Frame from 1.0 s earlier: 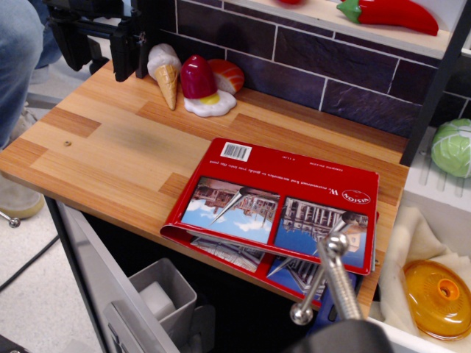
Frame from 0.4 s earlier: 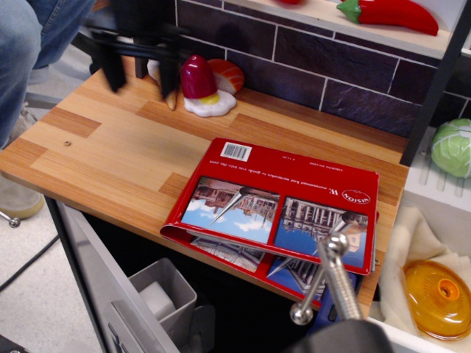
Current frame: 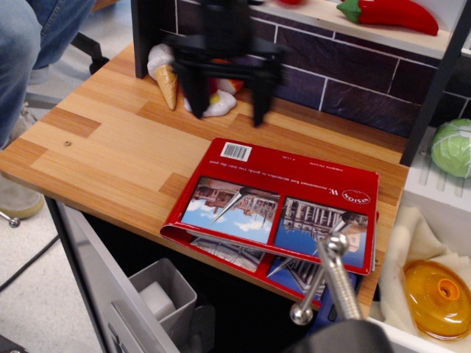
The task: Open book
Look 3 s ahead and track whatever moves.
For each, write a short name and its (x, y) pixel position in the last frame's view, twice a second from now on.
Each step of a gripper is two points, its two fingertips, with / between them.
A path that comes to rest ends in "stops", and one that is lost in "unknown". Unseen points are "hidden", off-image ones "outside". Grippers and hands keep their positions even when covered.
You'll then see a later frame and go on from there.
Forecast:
red picture book: (275, 215) (275, 215) (274, 213) (273, 211) (256, 210) (214, 208) (173, 206)
black robot gripper: (199, 118)/(257, 126) (307, 185)/(369, 193) (324, 192)/(386, 206) (318, 184)/(379, 204) (262, 152)/(317, 179) (131, 85)/(172, 117) (0, 18)/(27, 56)

